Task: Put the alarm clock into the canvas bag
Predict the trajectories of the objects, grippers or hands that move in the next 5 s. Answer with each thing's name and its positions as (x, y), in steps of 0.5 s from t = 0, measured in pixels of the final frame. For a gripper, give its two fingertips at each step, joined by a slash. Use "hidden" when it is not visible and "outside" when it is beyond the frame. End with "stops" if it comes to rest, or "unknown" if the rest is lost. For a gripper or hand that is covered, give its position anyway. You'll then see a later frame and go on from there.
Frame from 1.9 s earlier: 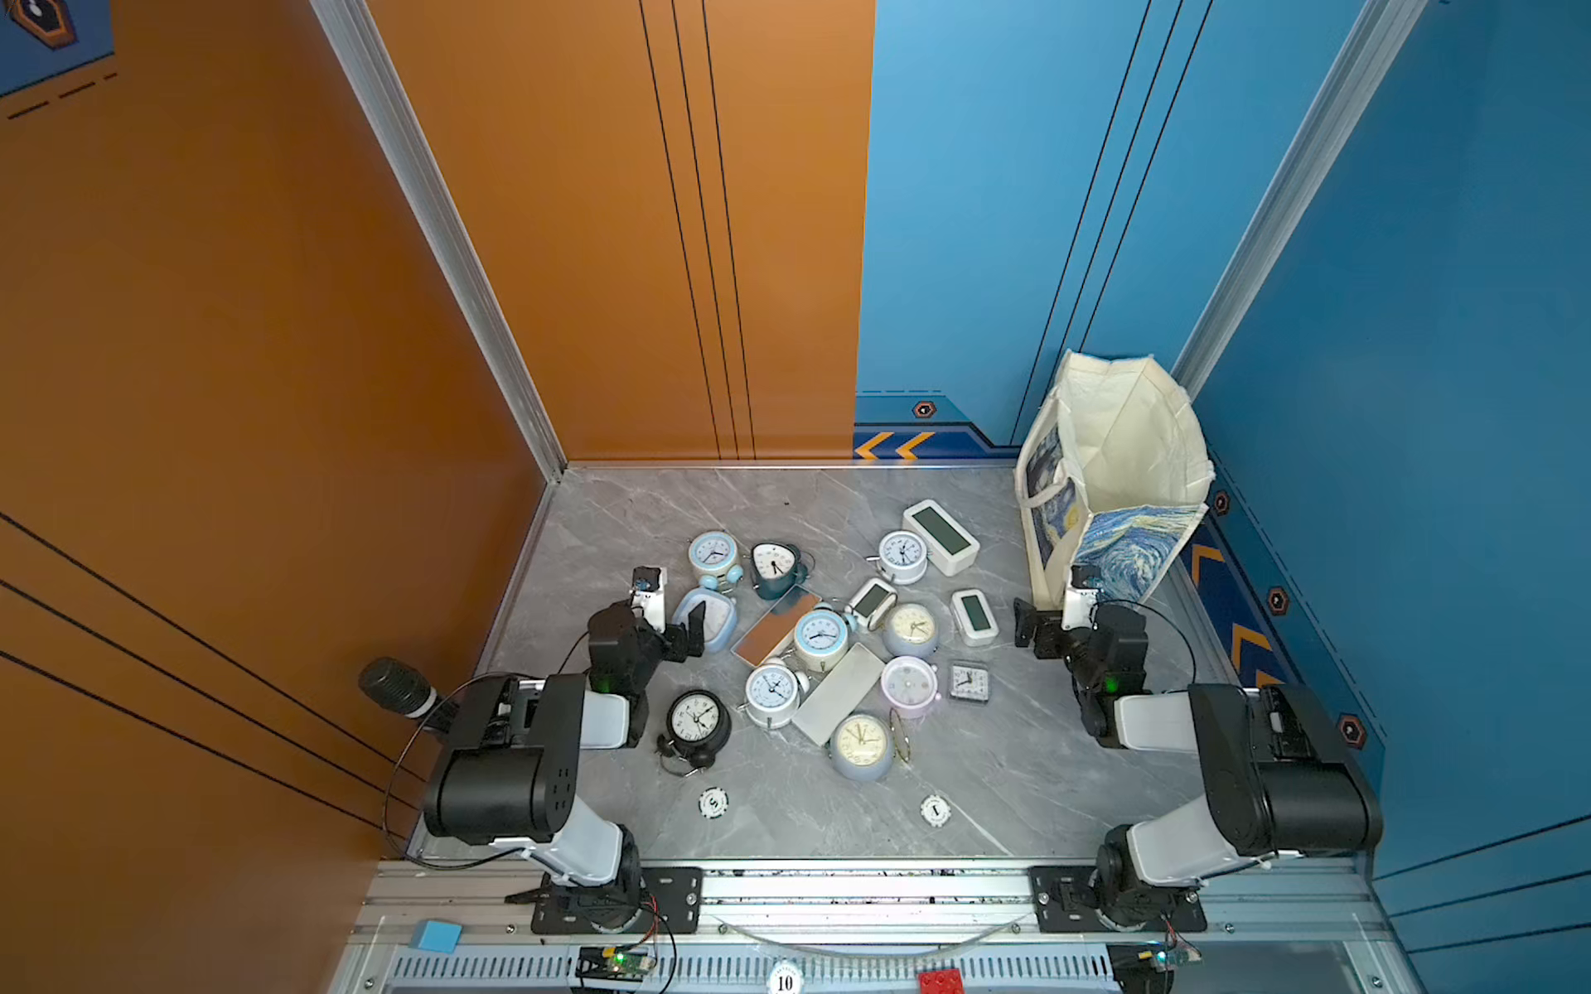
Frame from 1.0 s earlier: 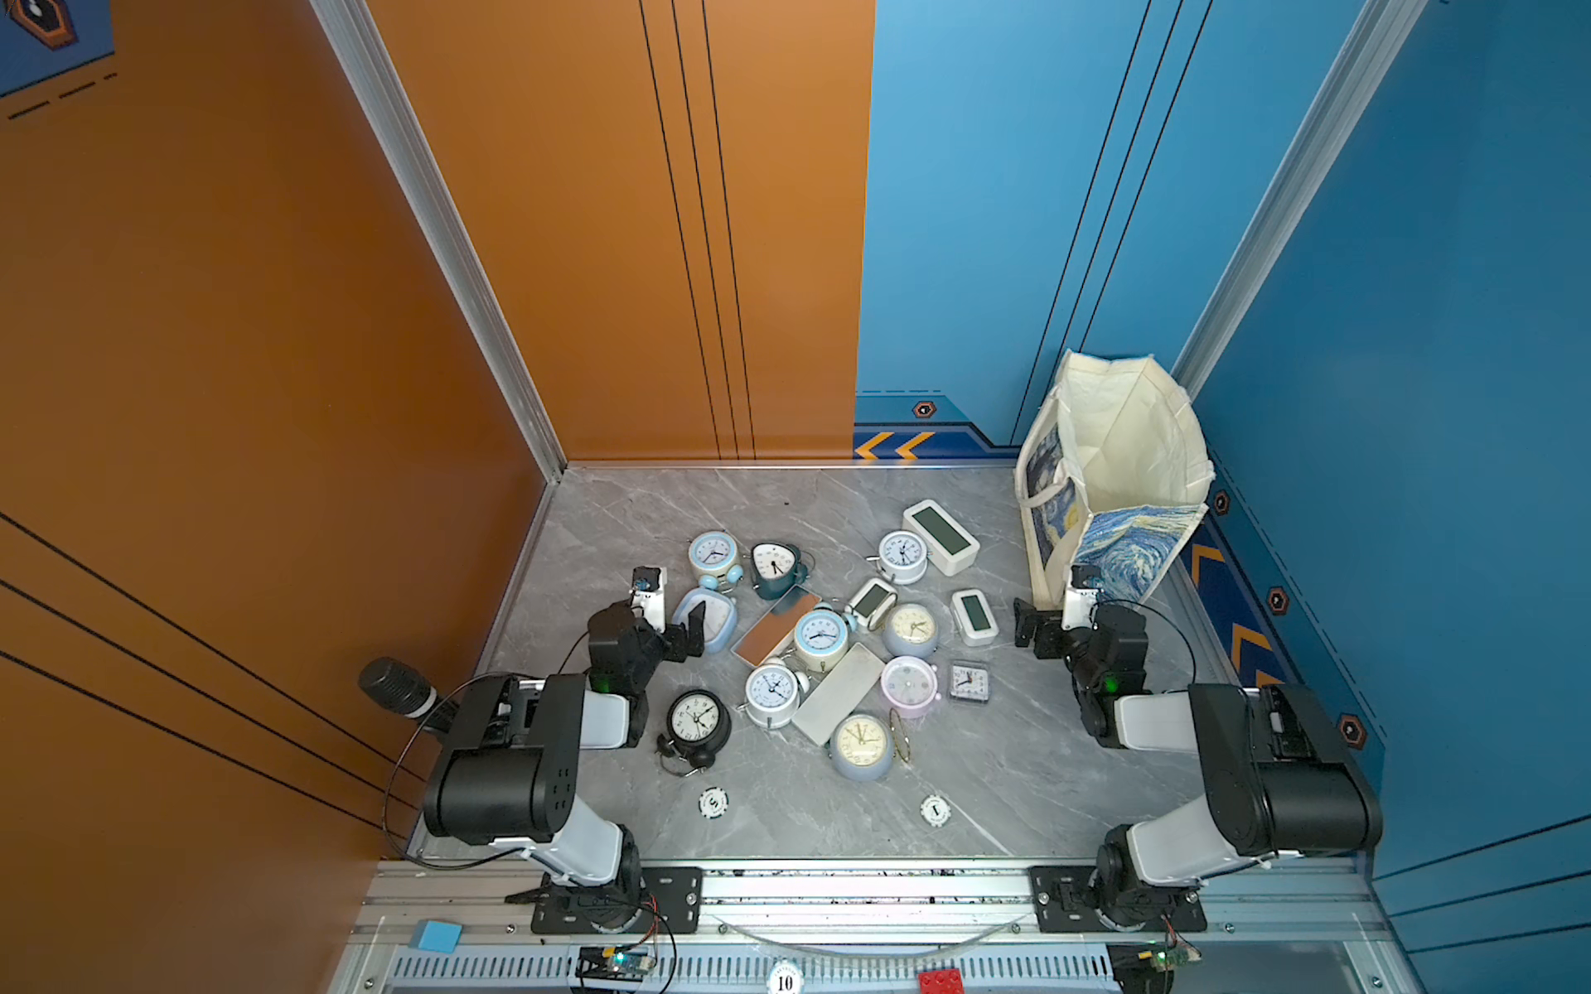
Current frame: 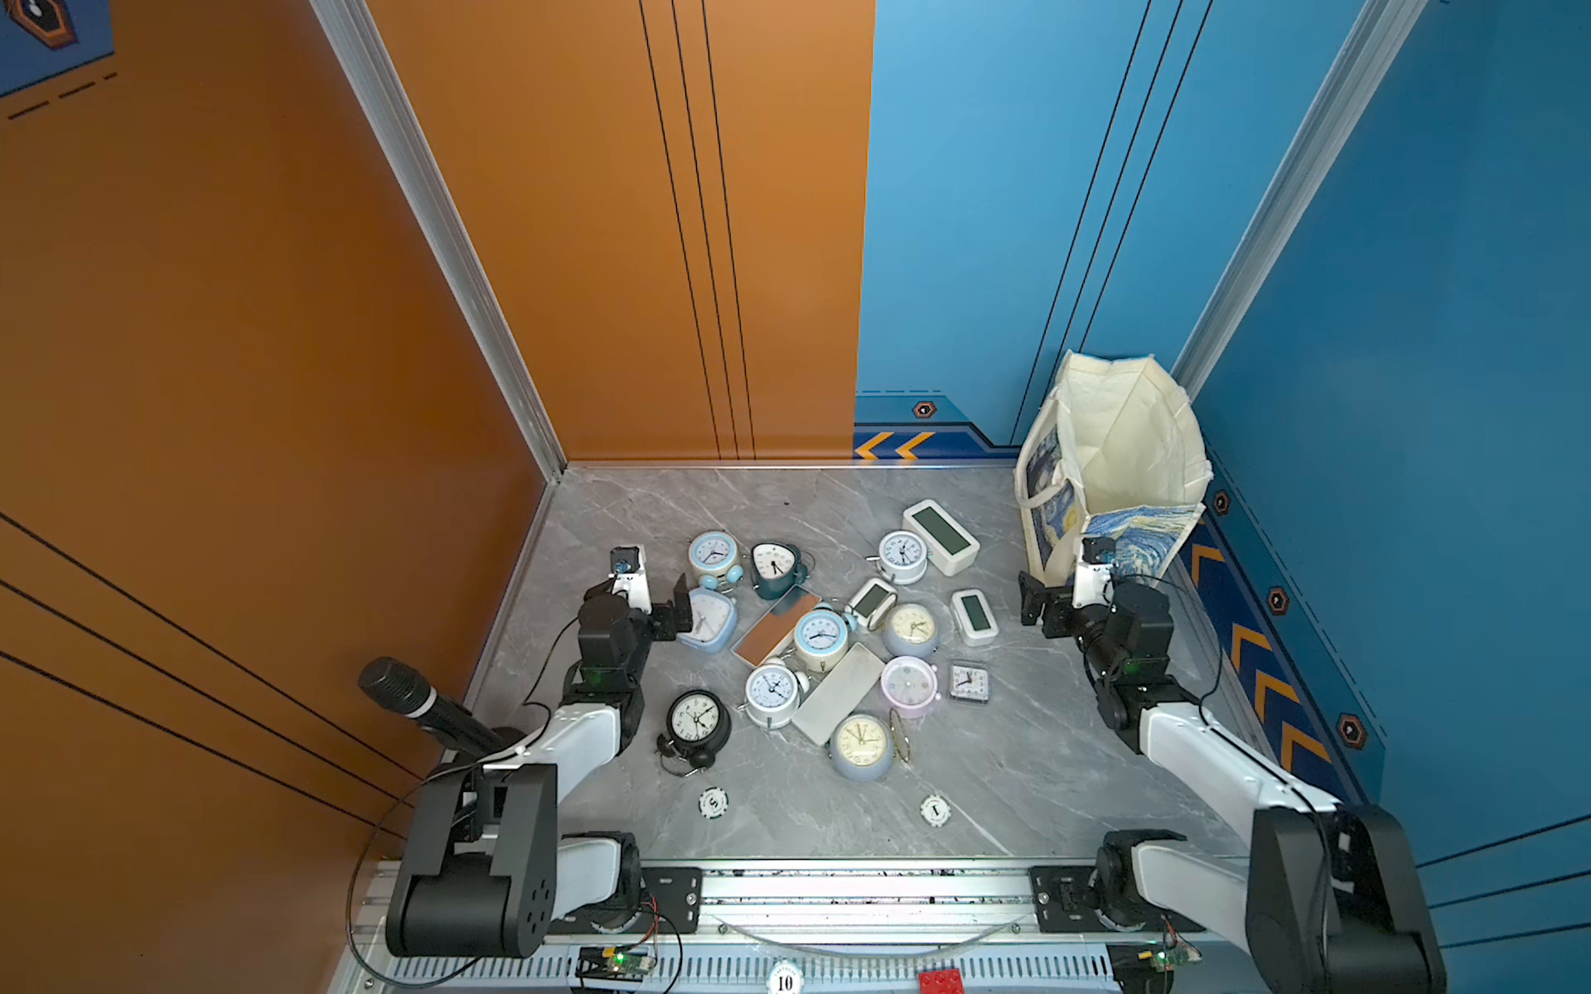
cream canvas bag with blue print: (1111, 485) (1111, 485) (1111, 485) (1109, 487) (1095, 492) (1019, 507) (980, 555) (969, 574) (1012, 595) (1045, 615) (1042, 614)
white round alarm clock: (902, 557) (902, 557) (902, 557) (902, 557) (902, 557) (902, 557) (888, 555) (875, 553) stops
small white digital clock: (972, 616) (972, 616) (972, 616) (972, 616) (972, 616) (972, 616) hidden hidden (932, 630) stops
small square analog clock: (970, 681) (970, 681) (970, 681) (970, 681) (970, 681) (970, 681) (959, 683) (946, 686) stops
robot's left gripper: (622, 579)/(683, 579) (638, 517)/(697, 507) (694, 547)/(747, 539) (727, 558)/(779, 556) (733, 560)/(785, 557) (734, 560)/(786, 556) (735, 567)/(786, 562) (737, 565)/(788, 560) (800, 534)/(850, 538) (881, 529)/(934, 538) (891, 512)/(945, 521)
robot's right gripper: (1022, 575)/(1083, 570) (1039, 521)/(1102, 515) (1052, 460)/(1110, 463) (1043, 452)/(1094, 455) (1042, 460)/(1044, 460) (958, 512)/(959, 512) (891, 543)/(892, 543) (852, 545)/(853, 545) (946, 544)/(947, 544) (986, 563)/(987, 563) (964, 541)/(990, 555)

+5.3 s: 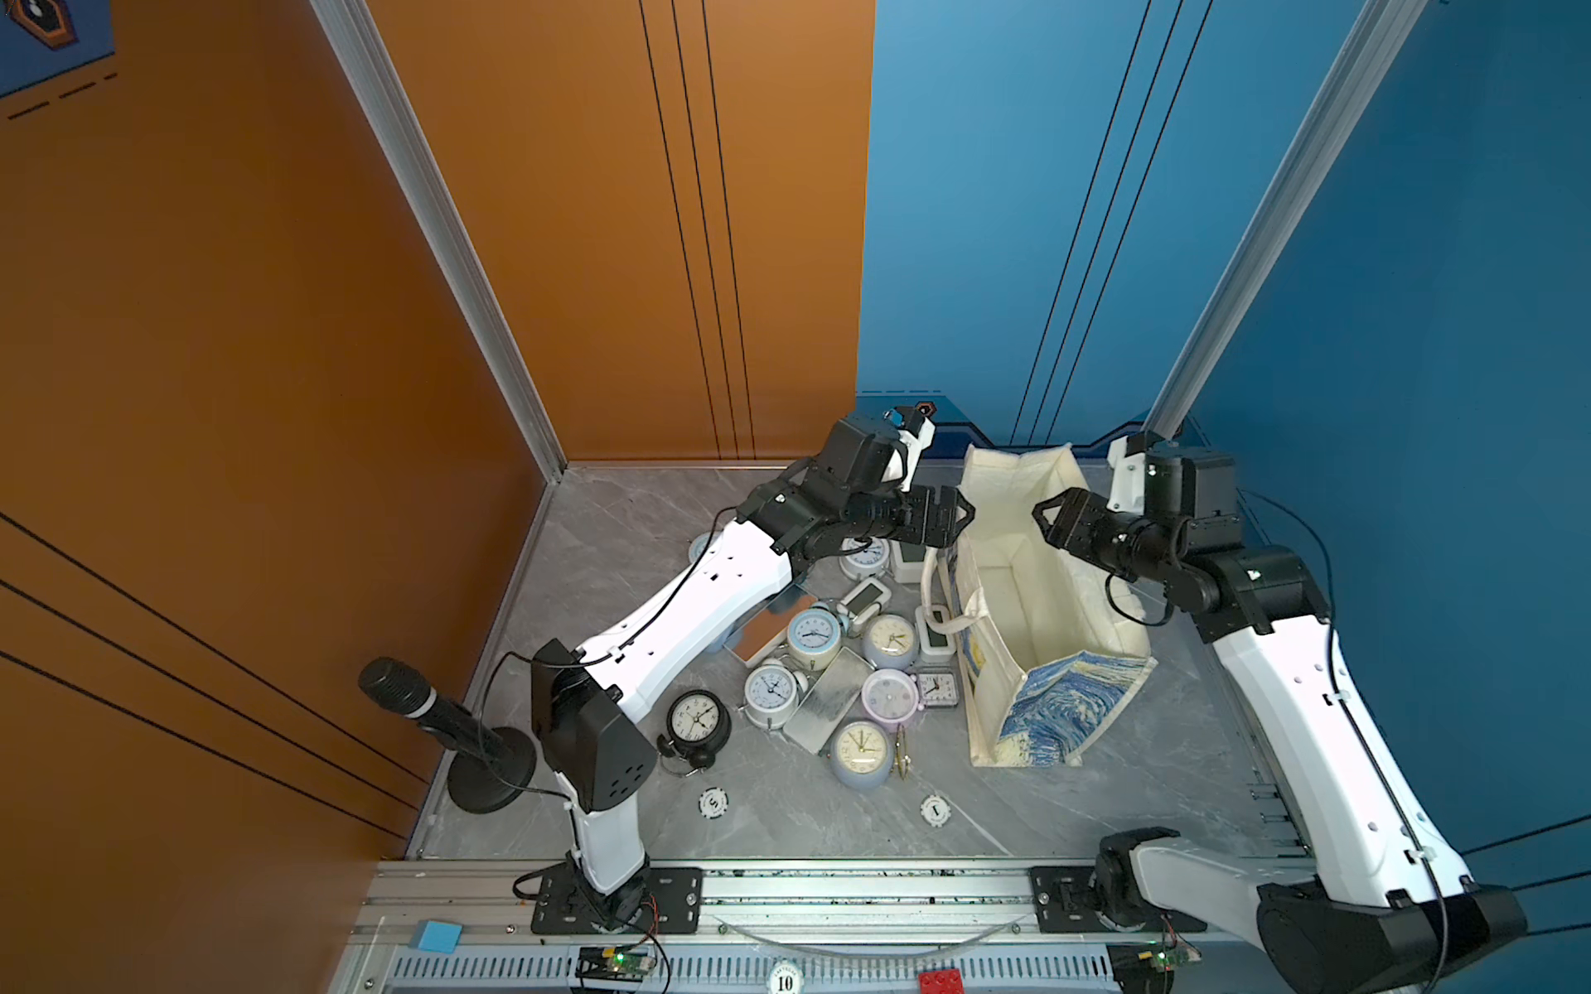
robot's left gripper: (917, 506)/(973, 516) (951, 546)/(993, 557) (967, 554)/(978, 557) (956, 551)/(957, 551) (942, 544)/(944, 544) (942, 536)/(961, 538) (938, 534)/(966, 538) (855, 505)/(887, 507) (784, 562)/(833, 569) (783, 607)/(842, 622) (791, 622)/(846, 643)
robot's right gripper: (1035, 511)/(1068, 526) (1088, 529)/(1133, 550) (1057, 554)/(1070, 562) (1102, 555)/(1103, 555) (1161, 551)/(1162, 551) (1142, 539)/(1189, 547) (1118, 574)/(1145, 584) (1134, 577)/(1136, 577) stops

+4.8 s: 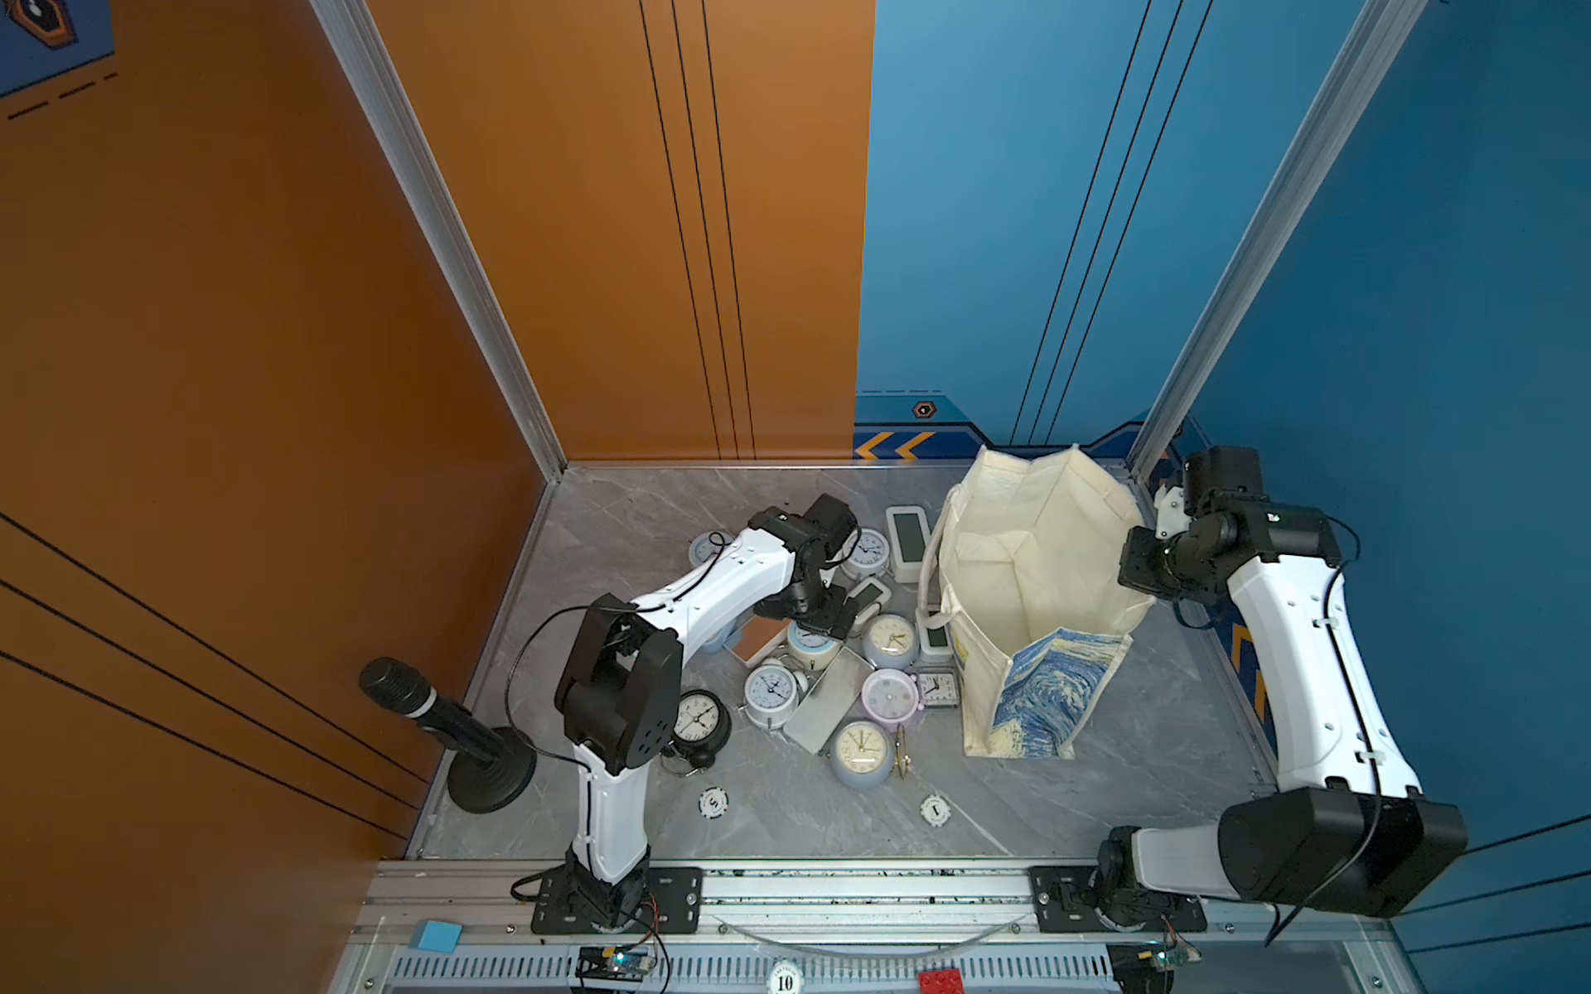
light blue twin-bell alarm clock: (813, 639) (813, 639) (812, 640) (811, 638) (815, 613) (849, 565) (925, 523) (1002, 481) (1032, 497) hidden hidden
robot's left gripper: (786, 618)/(842, 637) (790, 626)/(845, 648) (790, 621)/(844, 639) (795, 627)/(840, 643) (795, 604)/(843, 619) (803, 537)/(856, 549) (867, 484)/(922, 485) (979, 473)/(1035, 478) (993, 508)/(1051, 522) (982, 541)/(1034, 562) (974, 571)/(1022, 595)

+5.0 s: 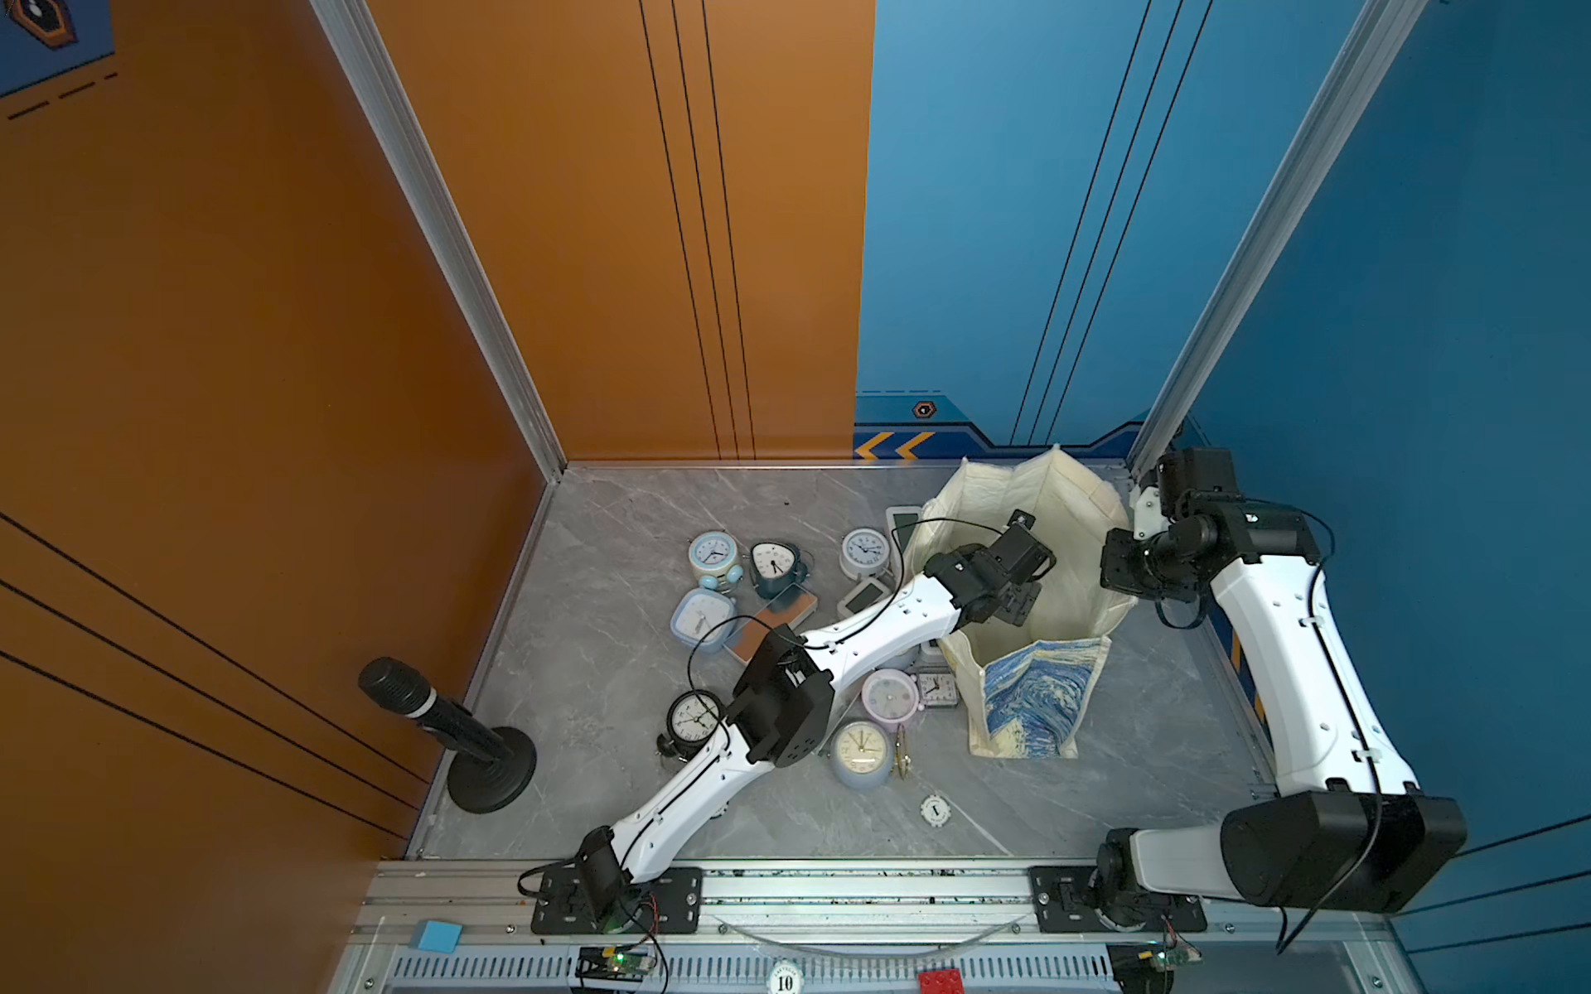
robot's left gripper: (975, 570)/(1022, 594) (975, 576)/(1022, 600) (973, 574)/(1029, 602) (986, 539)/(1046, 566) (990, 497)/(1057, 524) (939, 486)/(1008, 512) (833, 500)/(899, 519) (768, 532)/(831, 543) (701, 596)/(761, 596) (679, 614)/(739, 613) (671, 613)/(728, 612)

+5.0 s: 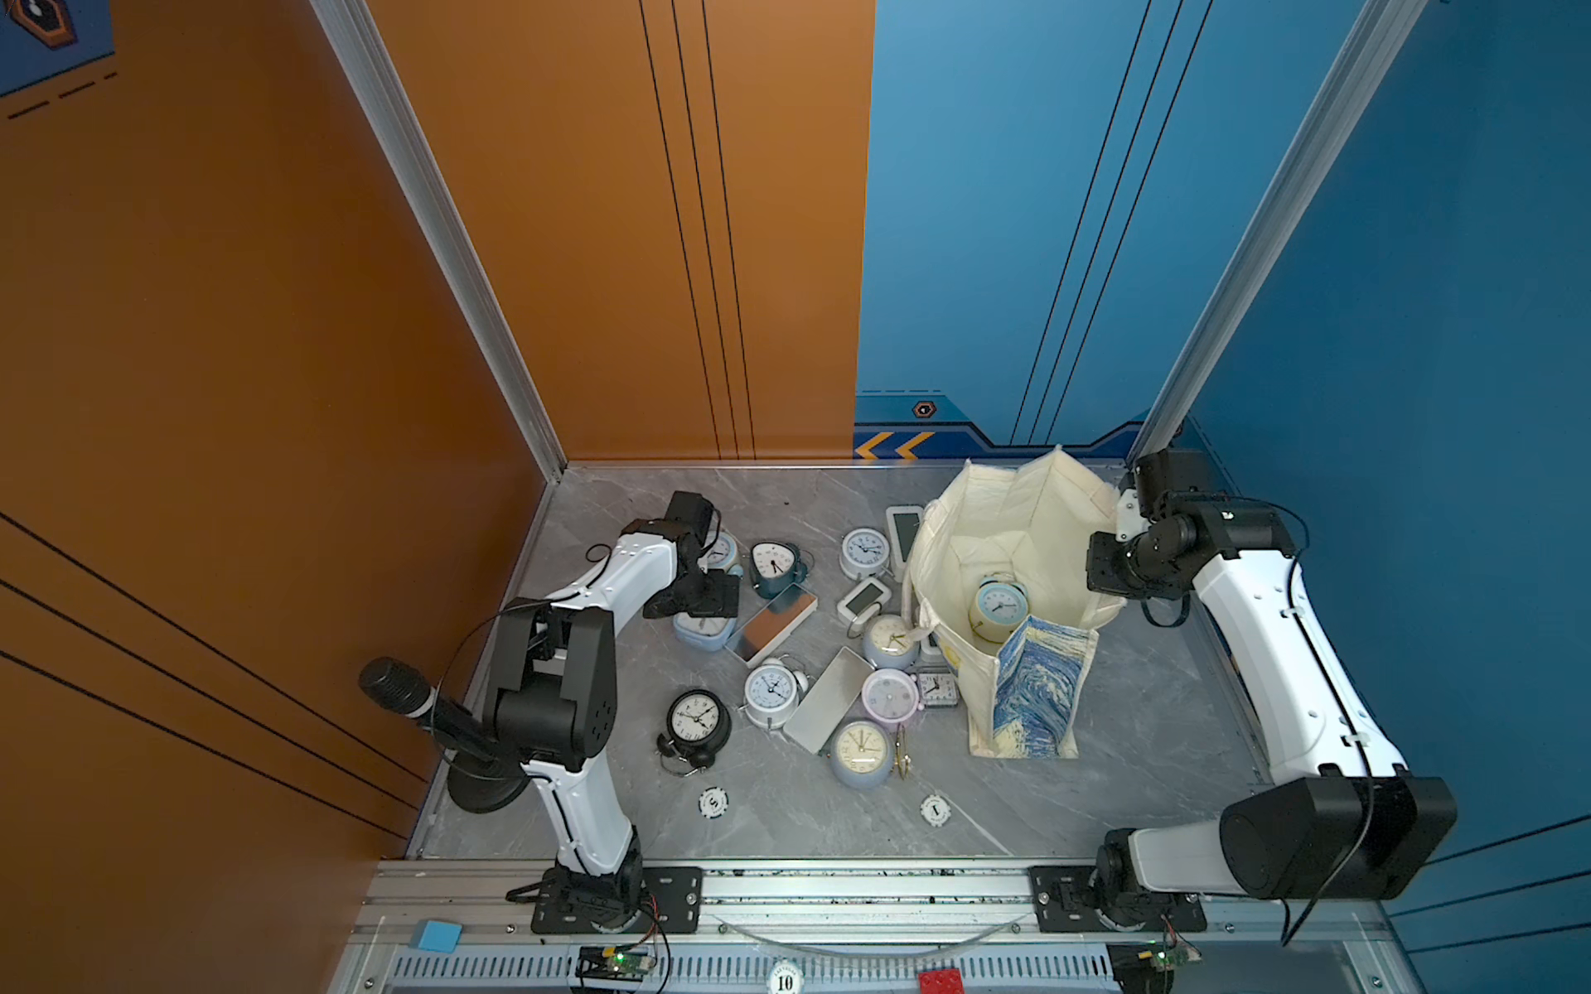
pale blue rounded-square alarm clock: (704, 619) (715, 621) (721, 619) (728, 616) (747, 603) (749, 594) (749, 567) (813, 517) (919, 477) (1027, 516) (1032, 566)
robot's left gripper: (672, 613)/(729, 612) (689, 618)/(743, 614) (698, 623)/(747, 608) (704, 614)/(738, 594) (721, 598)/(743, 581) (736, 599)/(753, 588) (727, 567)/(745, 558) (783, 514)/(802, 509) (894, 476)/(913, 476) (1004, 508)/(1029, 516) (1018, 564)/(1041, 577)

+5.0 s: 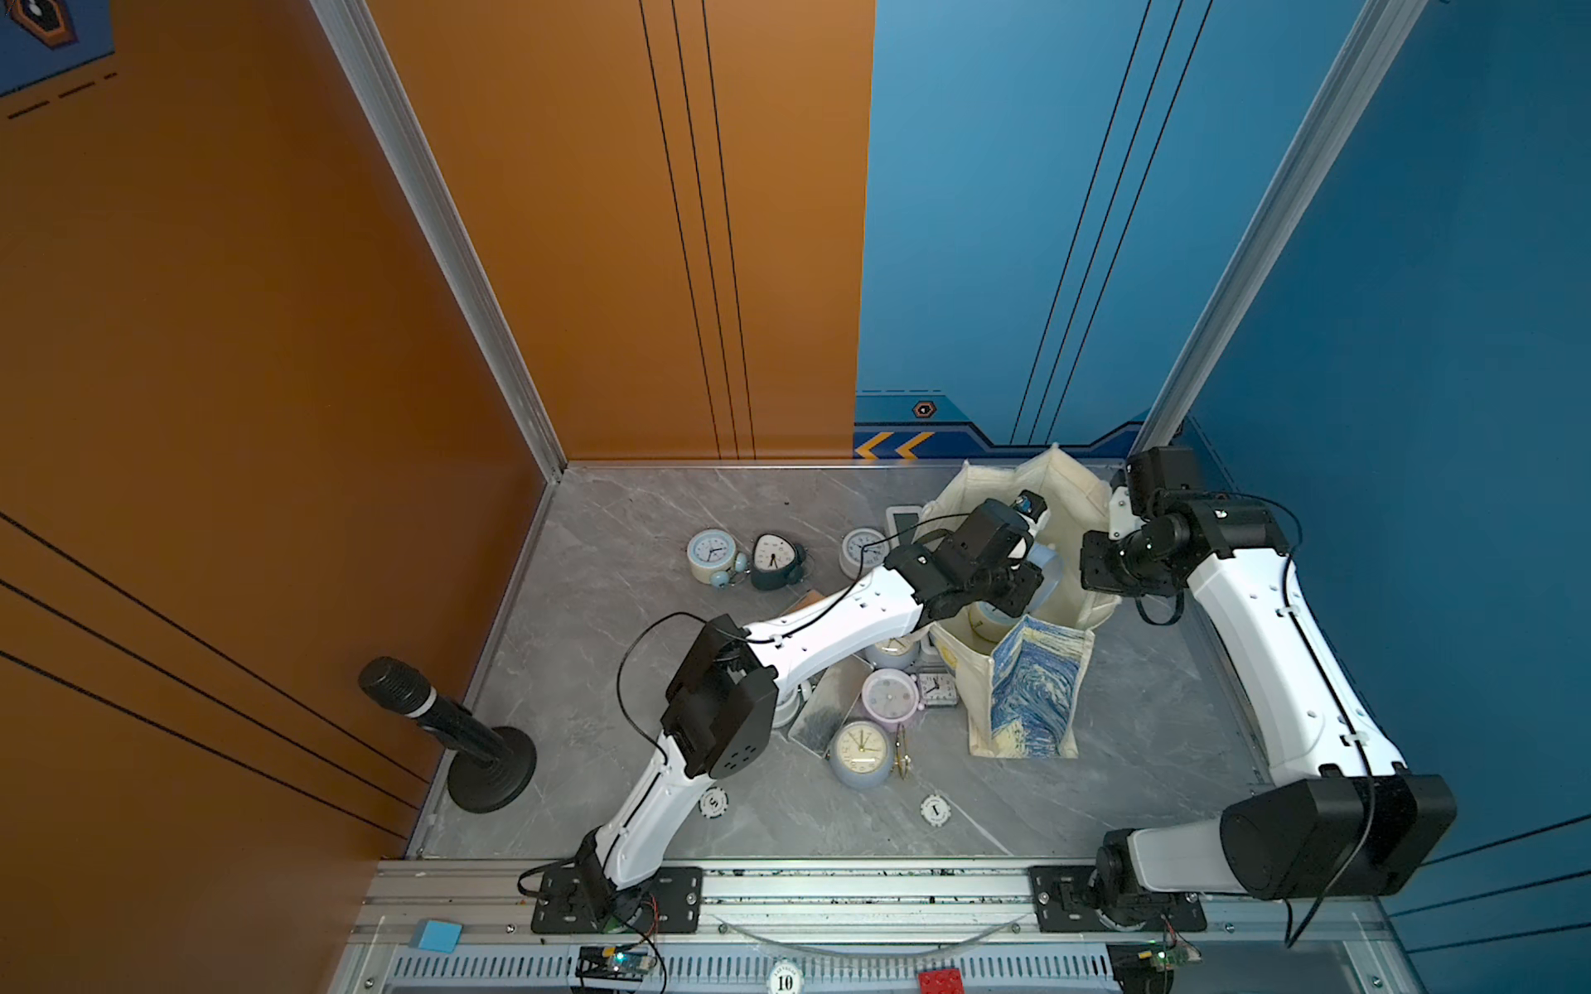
pale blue rounded-square alarm clock: (1032, 569) (1035, 600) (1037, 606) hidden hidden hidden hidden hidden hidden hidden hidden
robot's left gripper: (1018, 568)/(1041, 581) (1024, 609)/(1044, 623) (1018, 605)/(1046, 625) (1022, 565)/(1060, 590) (1007, 527)/(1049, 552) (900, 512)/(944, 531) (763, 567)/(807, 574) (678, 654)/(734, 648) (659, 710)/(721, 692) (669, 723)/(732, 710) (671, 728)/(729, 722)
robot's right gripper: (1091, 577)/(1097, 578) (1091, 577)/(1097, 578) (1091, 577)/(1097, 578) (1095, 577)/(1100, 578) (1119, 588)/(1122, 589) (1141, 598)/(1143, 598) (1139, 597)/(1141, 598) stops

